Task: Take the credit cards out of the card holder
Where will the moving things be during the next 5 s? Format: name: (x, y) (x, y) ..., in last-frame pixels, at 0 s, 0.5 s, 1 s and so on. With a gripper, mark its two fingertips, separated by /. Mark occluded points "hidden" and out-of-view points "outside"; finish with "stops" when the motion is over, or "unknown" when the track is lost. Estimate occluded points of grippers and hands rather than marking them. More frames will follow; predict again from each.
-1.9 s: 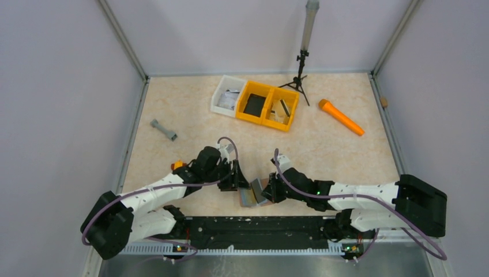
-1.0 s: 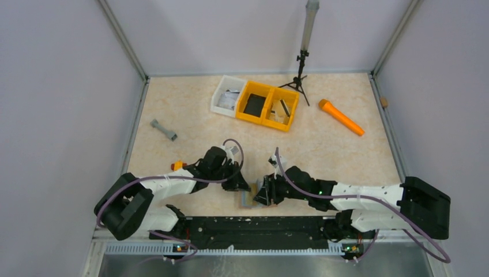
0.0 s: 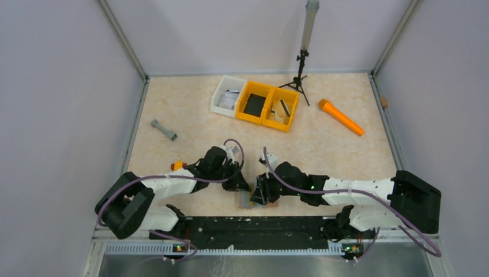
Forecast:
folding card holder: (256, 196) (256, 196) (256, 196) (256, 179) (259, 174) (261, 178) (263, 179) (263, 179) (259, 178) stops
black credit card: (260, 193) (264, 194) (265, 194) (265, 175) (267, 170) (269, 176) stops
robot's left gripper: (249, 190)/(250, 189) (249, 190)/(250, 190) (249, 189)/(250, 189) (246, 173)/(246, 173) (247, 170)/(248, 170) (249, 174)/(249, 173) (239, 172)/(245, 171) (239, 169)/(242, 168) (255, 171)/(257, 170) stops
robot's right gripper: (251, 198)/(257, 194) (256, 200)/(265, 194) (266, 190)/(285, 185) (271, 182)/(286, 179) (269, 179)/(281, 177) (272, 170)/(274, 170) (272, 172)/(273, 172) (275, 170)/(275, 170) (268, 170)/(269, 170) stops

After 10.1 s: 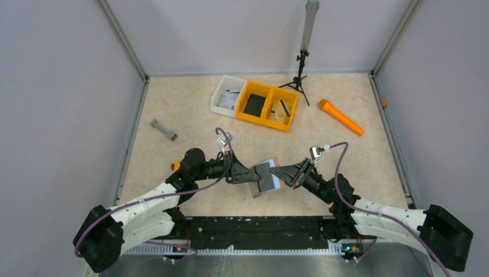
folding card holder: (267, 178) (266, 177) (269, 176) (268, 177) (267, 177) (265, 177) (266, 176) (276, 172) (292, 167) (301, 162) (308, 157)
black credit card: (264, 178) (266, 176) (268, 175) (267, 176) (267, 177) (266, 176) (263, 176) (259, 173) (249, 151) hidden hidden
robot's left gripper: (258, 178)/(259, 177) (258, 178)/(258, 178) (256, 178)/(256, 178) (258, 177)/(258, 176) (258, 178)/(259, 176) (260, 177)/(260, 177) (258, 177)/(258, 177) (255, 174)/(255, 174) (246, 161)/(246, 161) (231, 111)/(231, 111) (239, 84)/(239, 84)
robot's right gripper: (272, 168)/(271, 168) (272, 168)/(272, 168) (276, 167)/(276, 167) (274, 168)/(274, 168) (273, 168)/(273, 168) (272, 168)/(272, 168) (275, 167)/(275, 167) (282, 163)/(282, 163) (295, 162)/(295, 162) (308, 155)/(308, 155) (312, 152)/(312, 152)

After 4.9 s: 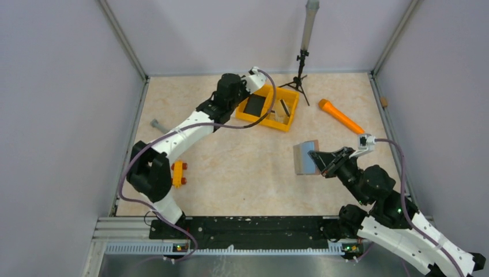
folding card holder: (307, 158) (316, 154) (322, 152) (320, 153) (304, 158) (286, 160) (277, 157) (270, 153) (270, 154) (270, 156) (268, 160)
robot's left gripper: (238, 86)/(238, 86) (252, 85)/(252, 85) (255, 93)/(255, 93) (249, 96)/(255, 104) (235, 101)/(256, 110) (242, 157)/(253, 157) (251, 155)/(251, 154) (256, 155)/(252, 153) (255, 155)/(252, 155) (255, 157)/(255, 157) (251, 162)/(251, 162)
robot's right gripper: (311, 152)/(311, 152) (324, 147)/(324, 148) (326, 146)/(327, 146) (326, 147)/(326, 147) (309, 152)/(309, 152) (292, 153)/(292, 153) (284, 149)/(284, 149) (281, 144)/(281, 144) (285, 144)/(285, 144) (285, 148)/(285, 148) (291, 152)/(298, 154)

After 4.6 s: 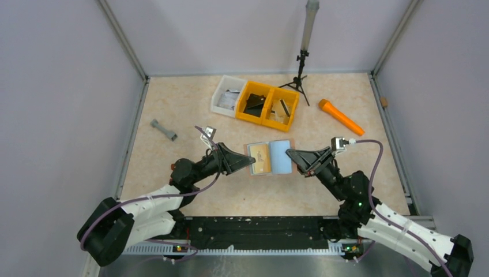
folding card holder: (270, 158) (267, 161) (264, 164) (264, 164) (264, 164) (264, 163) (263, 156) (264, 158) (262, 165) (263, 170) (263, 176)
robot's left gripper: (254, 159)/(254, 159) (250, 162)/(250, 162) (251, 163)/(251, 163) (252, 165)/(253, 165) (252, 166)/(252, 166) (251, 163)/(251, 163) (249, 159)/(249, 159) (249, 162)/(249, 162) (249, 160)/(249, 160) (249, 160)/(249, 160) (249, 175)/(250, 174)
robot's right gripper: (288, 150)/(287, 150) (291, 154)/(300, 154) (268, 170)/(275, 167) (264, 171)/(270, 168) (261, 170)/(267, 167) (262, 166)/(265, 165) (261, 160)/(263, 160) (260, 162)/(264, 161) (260, 167)/(261, 167) (262, 166)/(262, 166) (269, 175)/(269, 175)

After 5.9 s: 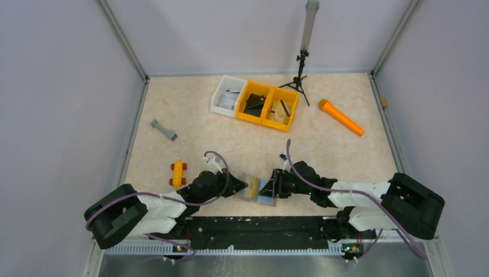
folding card holder: (259, 190) (263, 182) (267, 174) (269, 173) (270, 174) (270, 173) (271, 170) (272, 167) (273, 162) (274, 157) (275, 156)
robot's left gripper: (246, 185)/(247, 185) (245, 178)/(247, 178) (255, 167)/(257, 166) (256, 175)/(258, 174) (258, 177)/(258, 177) (258, 177)/(258, 177) (260, 170)/(260, 170) (261, 169)/(261, 169) (262, 165)/(262, 165) stops
robot's right gripper: (259, 193)/(264, 193) (257, 185)/(260, 185) (268, 168)/(271, 168) (269, 170)/(273, 169) (269, 170)/(273, 170) (270, 171)/(279, 171) (267, 169)/(274, 171) (268, 167)/(273, 170) (273, 163)/(274, 165) (275, 159)/(275, 159) (278, 160)/(278, 160)

